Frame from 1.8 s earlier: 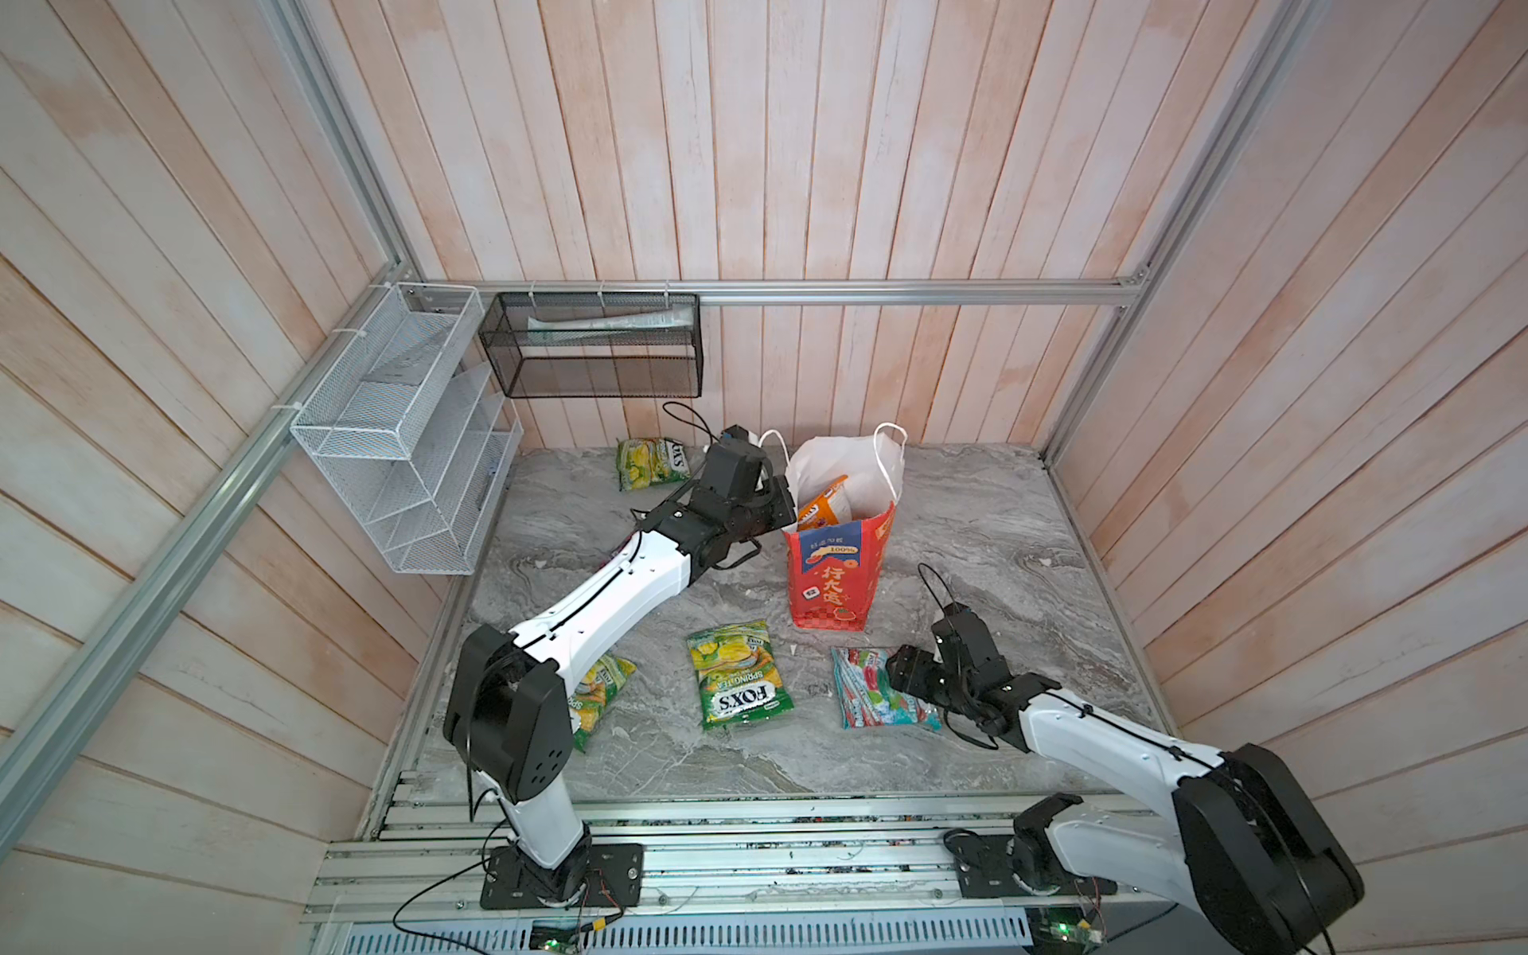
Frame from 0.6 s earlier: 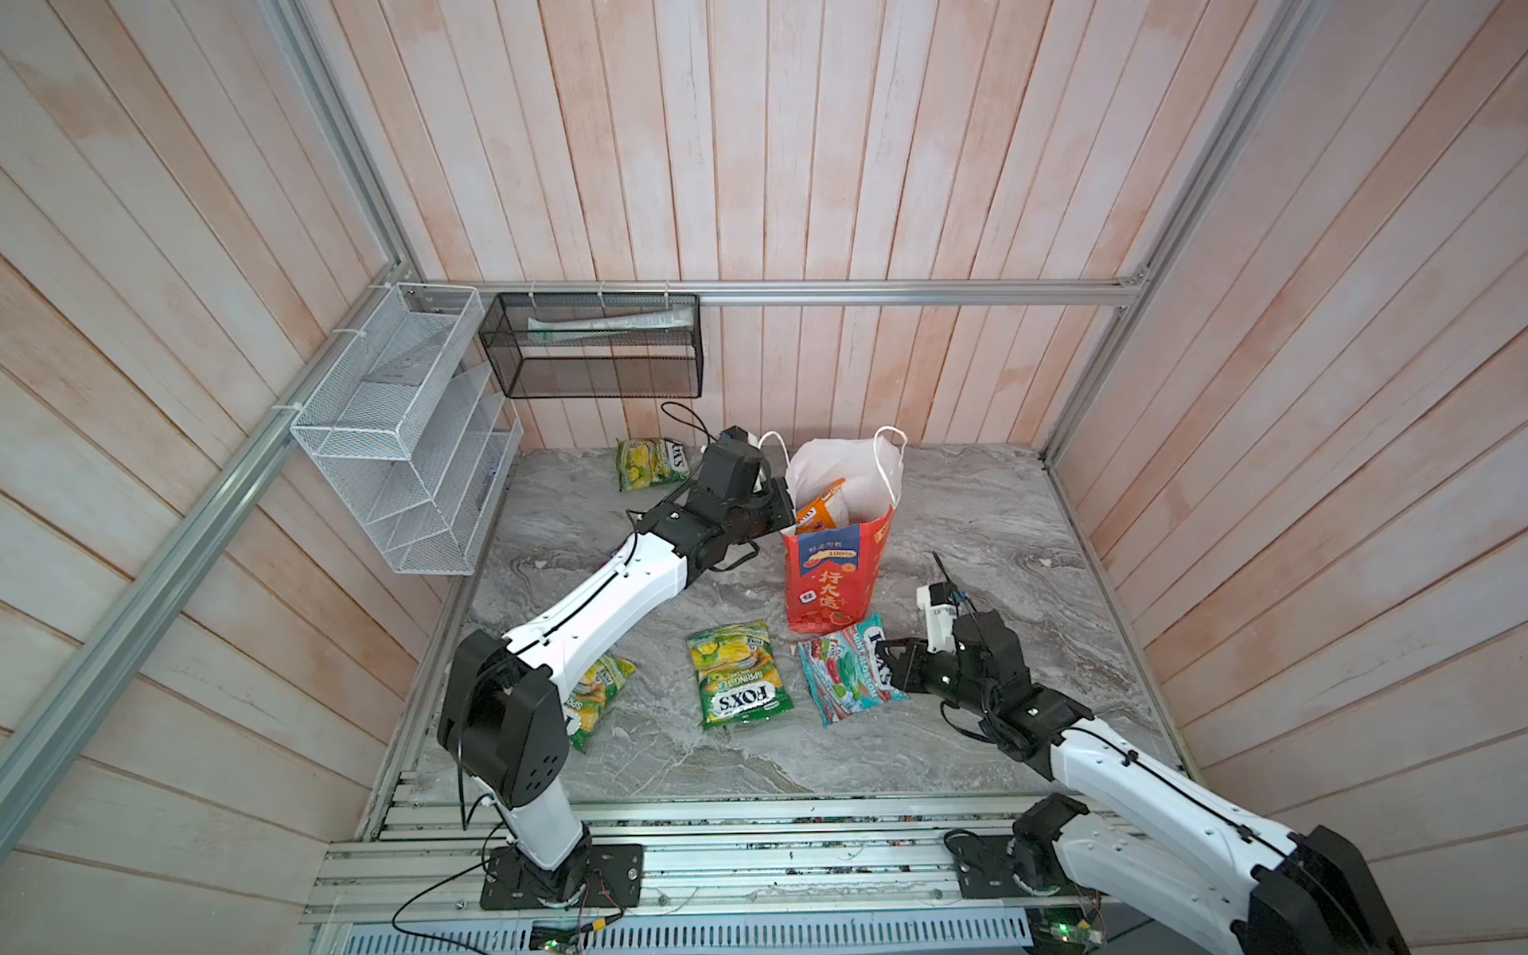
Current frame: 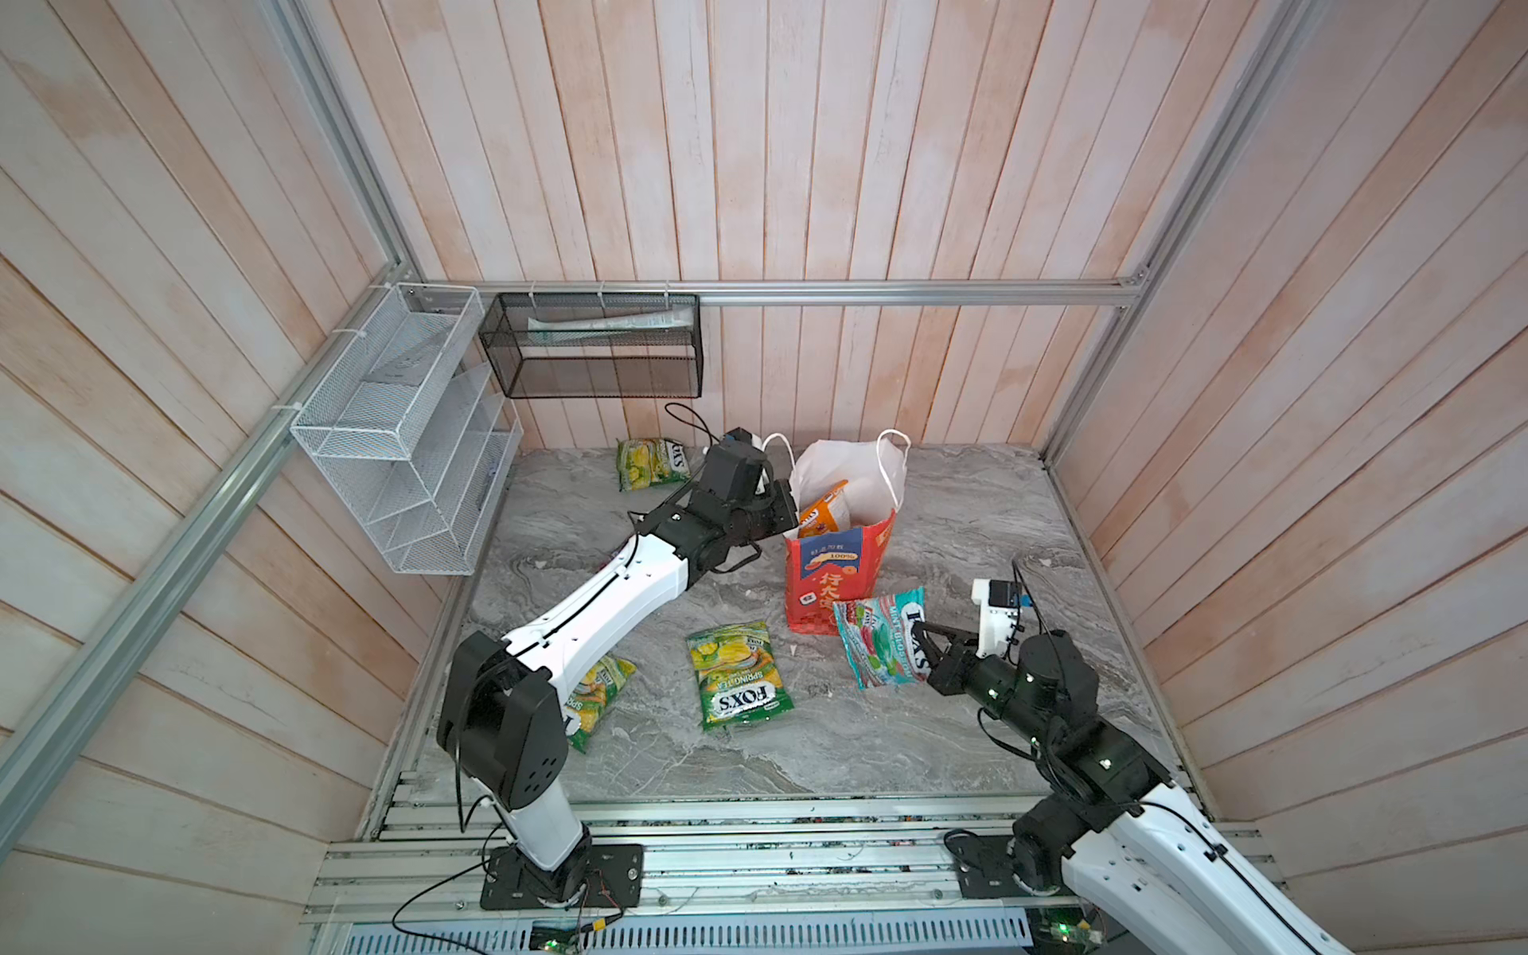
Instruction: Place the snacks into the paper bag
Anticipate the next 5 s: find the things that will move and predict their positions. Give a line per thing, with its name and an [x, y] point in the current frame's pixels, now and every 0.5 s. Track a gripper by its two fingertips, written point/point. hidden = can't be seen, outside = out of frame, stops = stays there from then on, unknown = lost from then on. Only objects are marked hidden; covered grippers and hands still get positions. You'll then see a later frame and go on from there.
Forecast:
teal candy packet: [881, 637] [917, 542] [888, 488] [852, 457] [848, 474] [846, 492] [847, 514] stops
robot's right gripper: [916, 624]/[917, 624] [963, 537]/[965, 537] [949, 426]/[950, 427] [880, 434]/[882, 434] [868, 445]/[869, 445] [850, 453]/[861, 456] [854, 432]/[902, 442] [883, 487]/[949, 498] [860, 503]/[926, 506] [889, 487]/[956, 496] [917, 482]/[959, 494]

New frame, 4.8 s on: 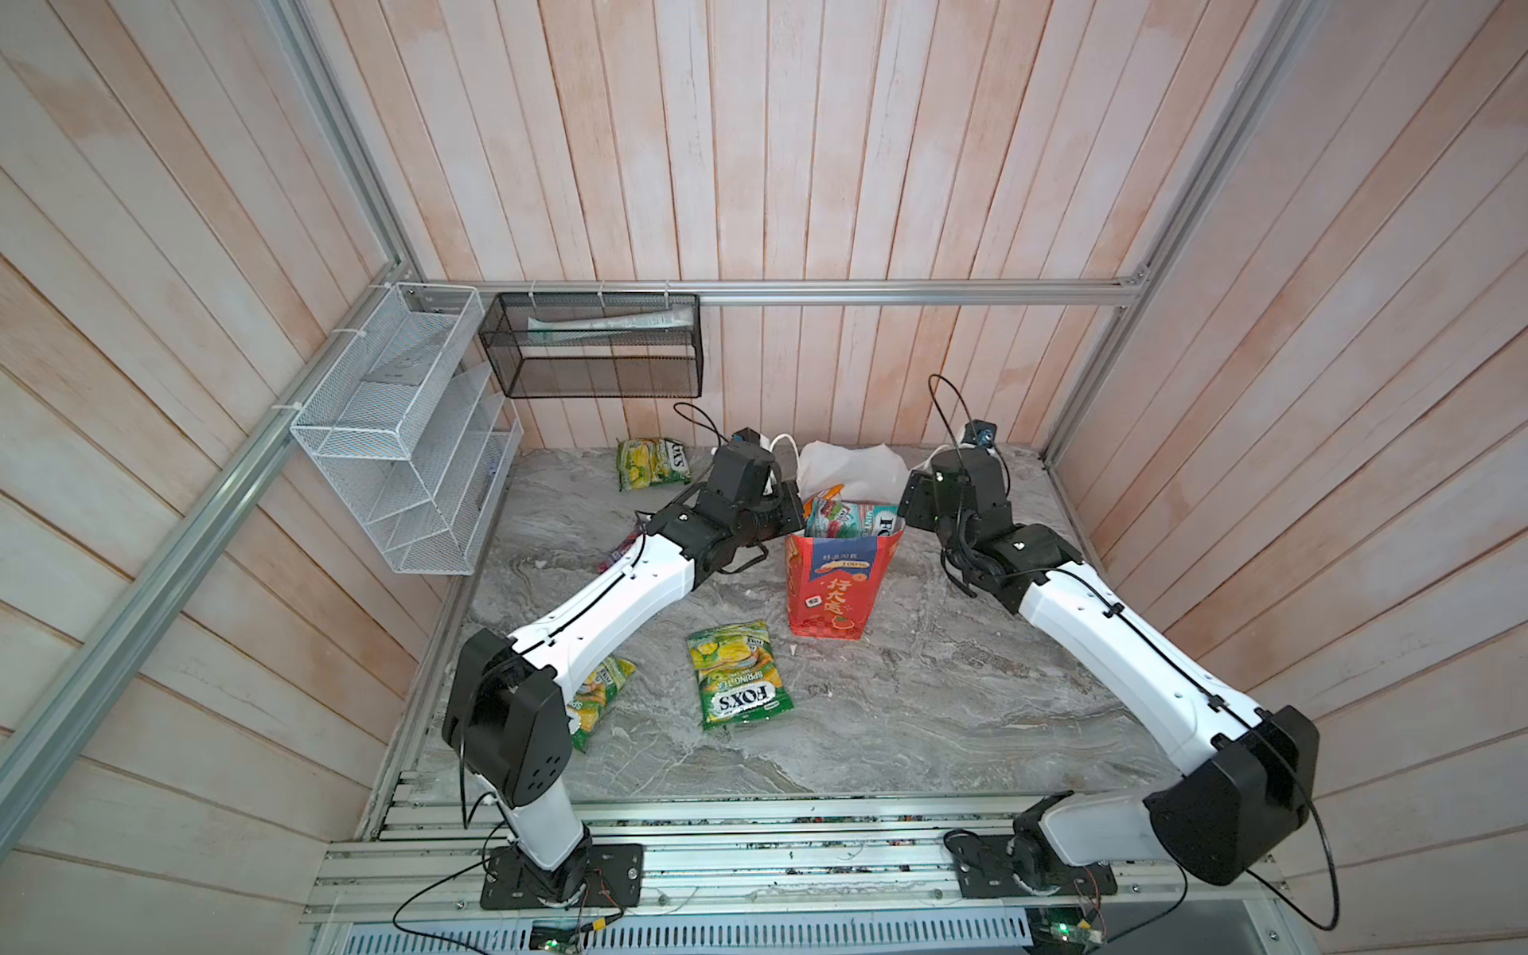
robot's left gripper: [801, 505]/[802, 505] [801, 505]/[802, 505] [801, 505]/[802, 505] [777, 513]/[829, 499] [762, 489]/[817, 476] [714, 502]/[768, 479] [610, 604]/[658, 565] [605, 618]/[643, 577] [612, 602]/[636, 567] [627, 584]/[644, 560] [642, 574]/[642, 573]
robot's right gripper: [913, 480]/[962, 491] [908, 495]/[941, 504] [913, 501]/[920, 503] [906, 500]/[907, 500] stops

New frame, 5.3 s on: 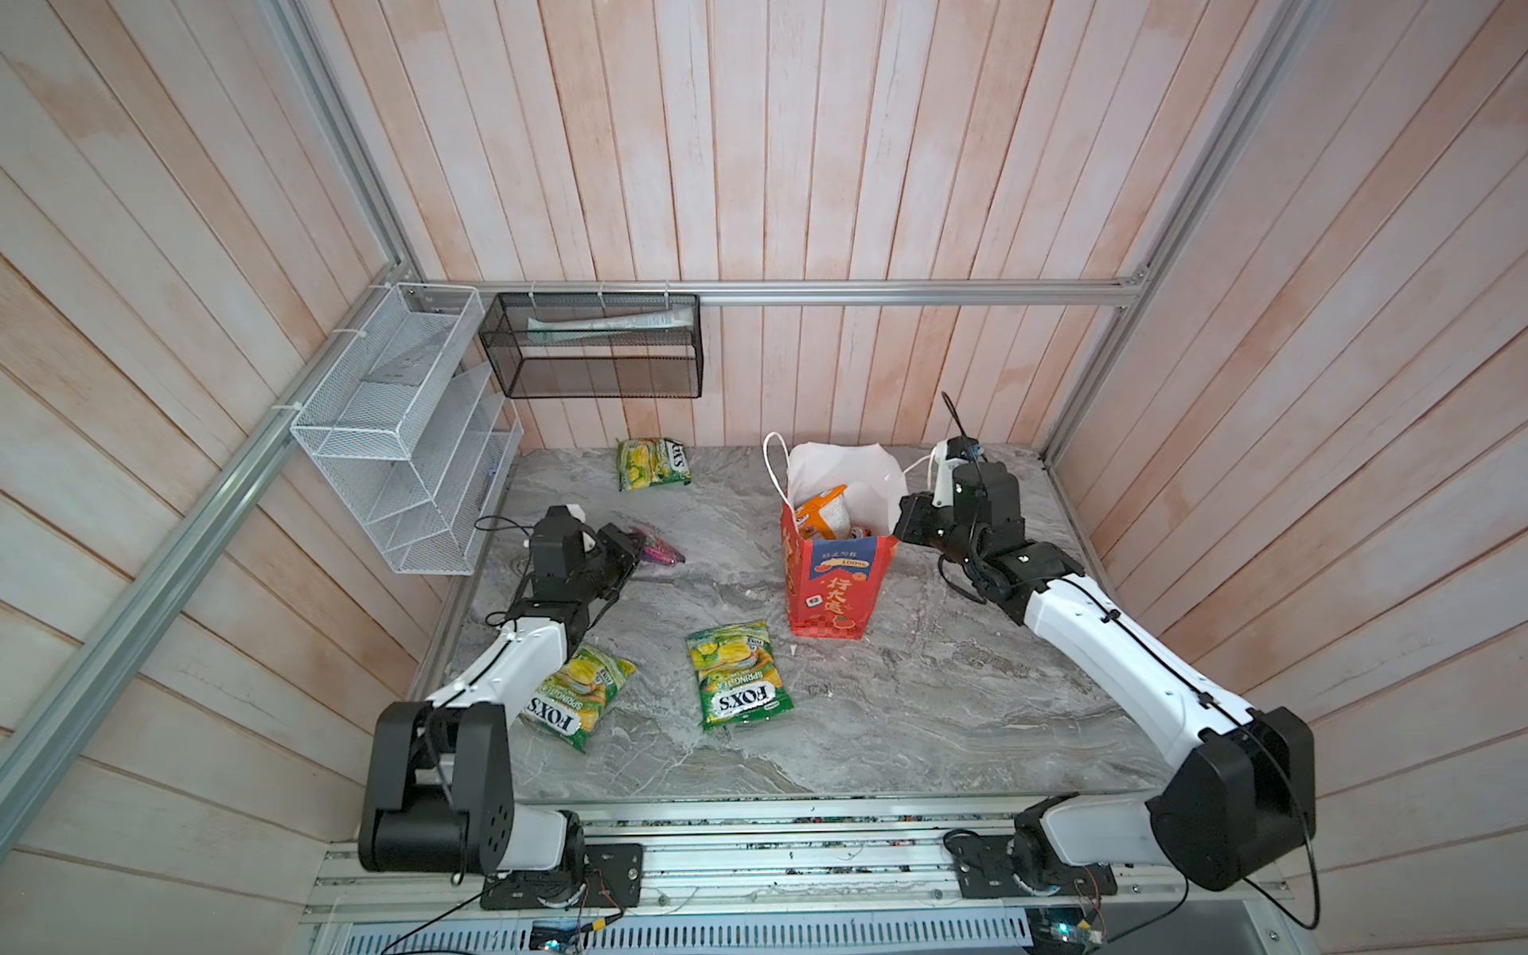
purple candy packet: [647, 549] [714, 494] [788, 442] hidden [826, 506] [836, 506] [837, 508] [838, 509] [833, 525] stops
robot's left gripper: [643, 539]/[644, 539] [663, 492]/[663, 492] [795, 443]/[796, 443] [871, 467]/[872, 468] [860, 476]/[861, 476] [858, 492]/[859, 493] [857, 499]/[858, 499] [852, 490]/[855, 490] [837, 485]/[849, 484] [861, 467]/[900, 469] [798, 459]/[863, 464]

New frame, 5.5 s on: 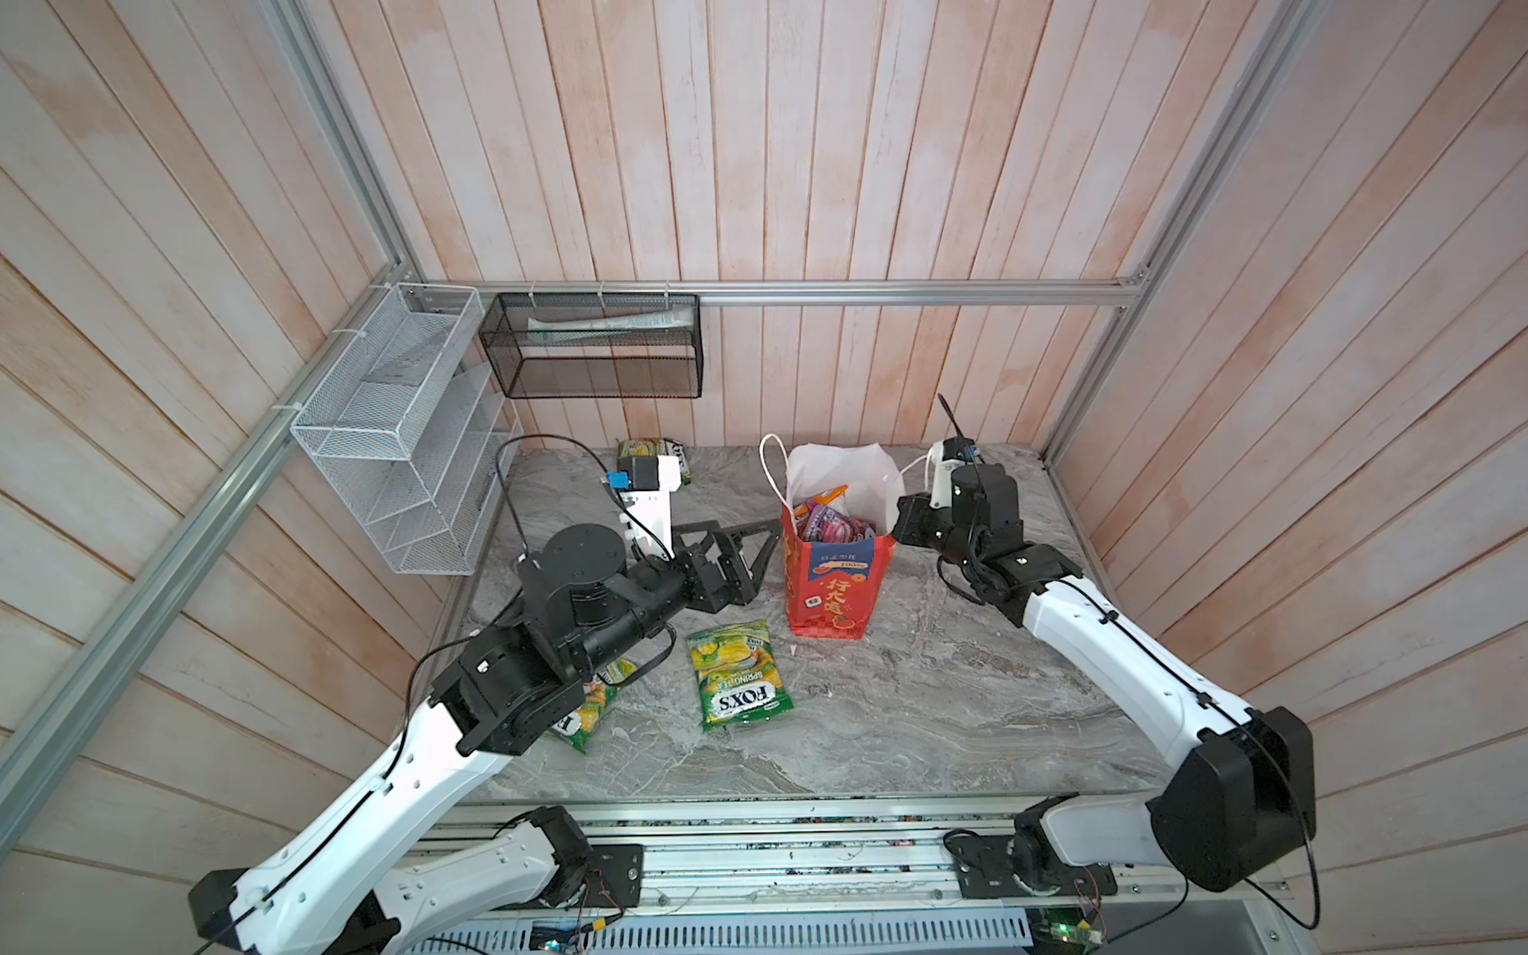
green and yellow candy packet: [738, 676] [738, 676] [738, 676] [738, 676] [741, 676] [738, 672] [734, 669] [731, 611] [728, 525] [825, 476] [867, 458]
robot's left gripper: [722, 524]/[781, 525] [698, 661]/[756, 662] [693, 708]/[750, 710] [700, 692]/[756, 691] [706, 686]/[758, 686] [720, 686]/[744, 685] [727, 695]/[733, 695] [721, 646]/[728, 646] [718, 551]/[725, 551] [818, 499]/[825, 498] [855, 472]/[864, 472]

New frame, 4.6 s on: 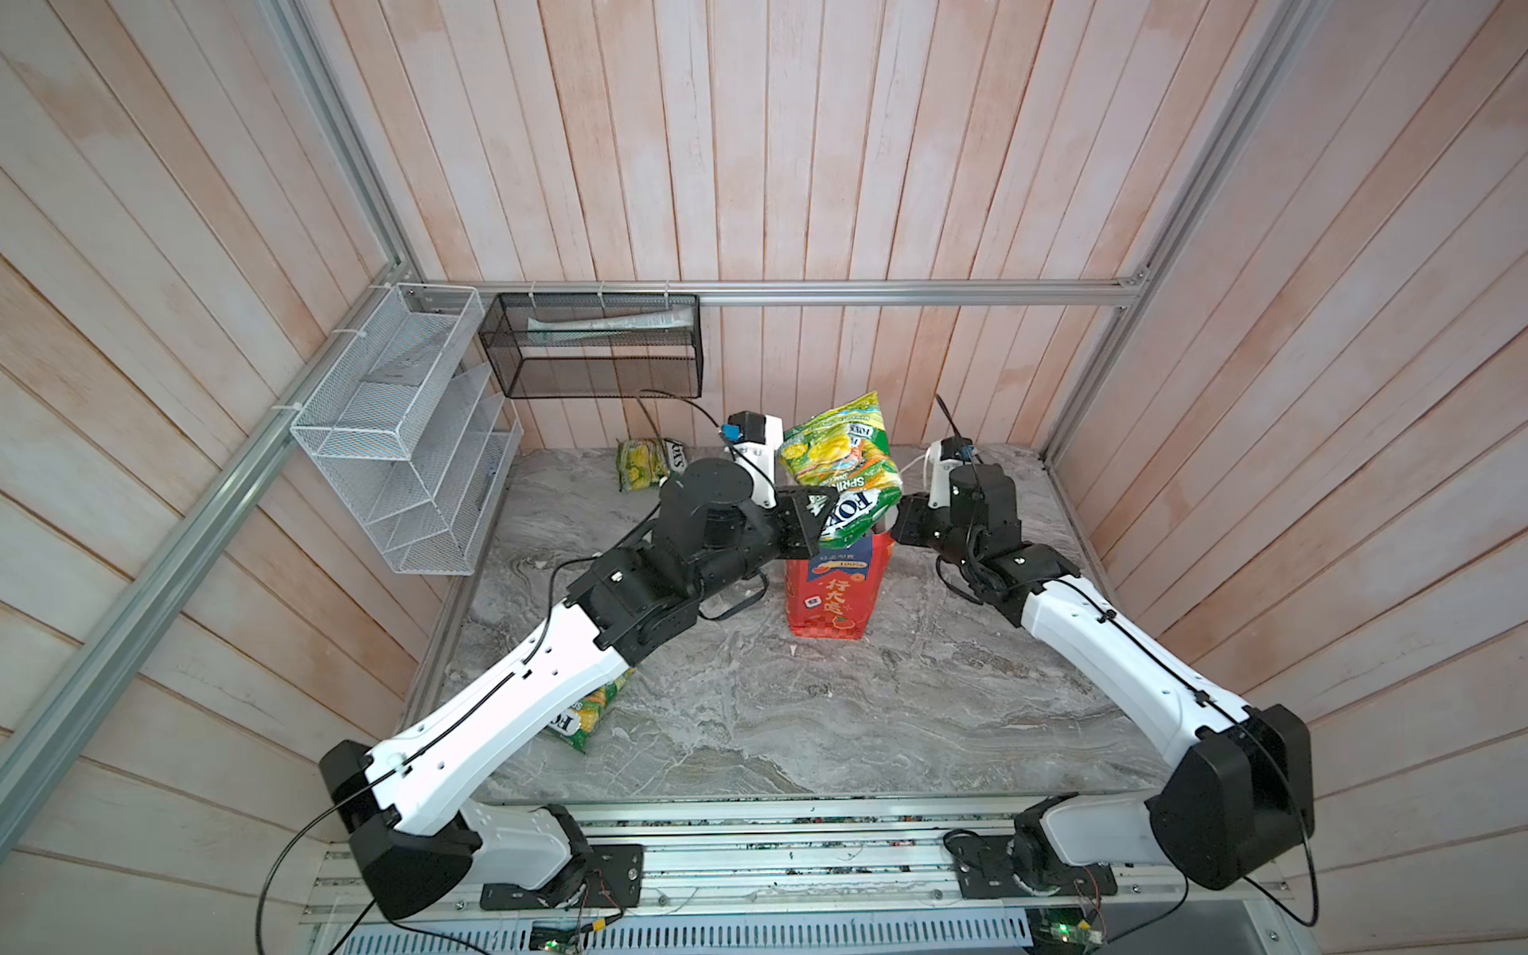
green and yellow candy packet: [840, 470] [871, 456] [856, 479] [845, 494] [841, 510] stops
robot's left gripper: [827, 495]/[834, 494] [857, 469]/[865, 469] [826, 486]/[834, 486] [834, 498]/[841, 499] [834, 526]/[844, 527] [841, 492]/[885, 499] [703, 600]/[761, 608] [597, 717]/[651, 678] [543, 763]/[584, 702] [554, 759]/[590, 696] [564, 756]/[594, 697]

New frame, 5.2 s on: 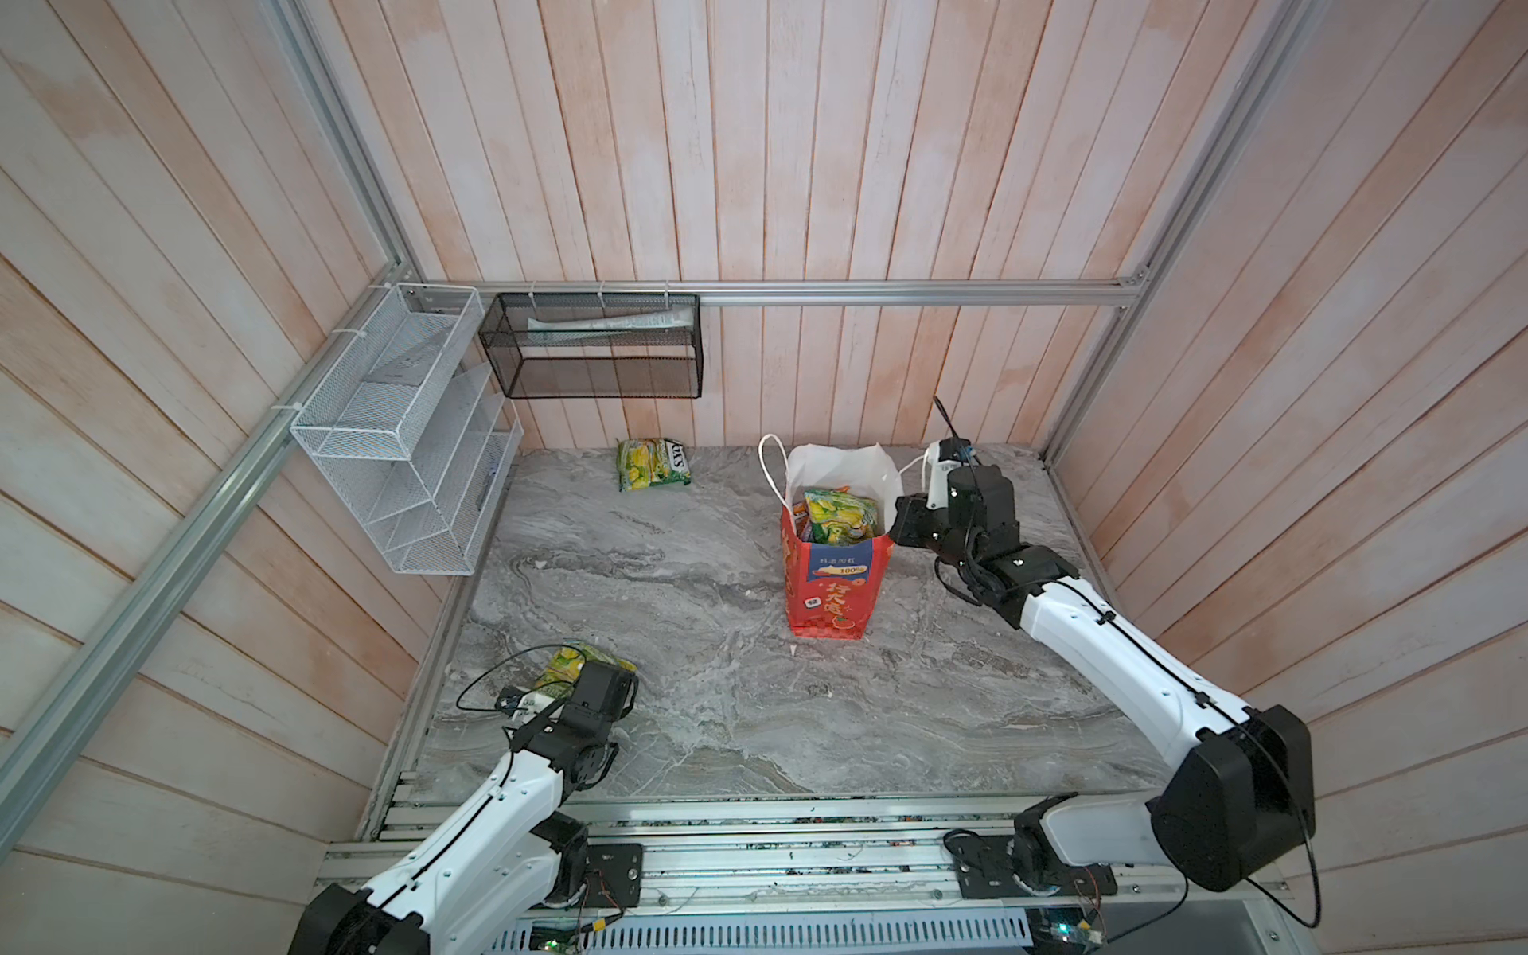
green and yellow candy packet: [575, 688] [581, 678] [598, 672] [637, 660] [687, 608] [764, 544] [829, 504] [841, 506] [837, 514] stops
robot's left gripper: [568, 742]/[592, 692] [580, 718]/[586, 705] [598, 705]/[599, 702] [631, 681]/[633, 679] [674, 636]/[675, 635] [753, 553]/[754, 552] [845, 491]/[847, 491] [866, 486]/[867, 486] [840, 474]/[841, 474] [846, 490]/[847, 490] [861, 524]/[862, 524]

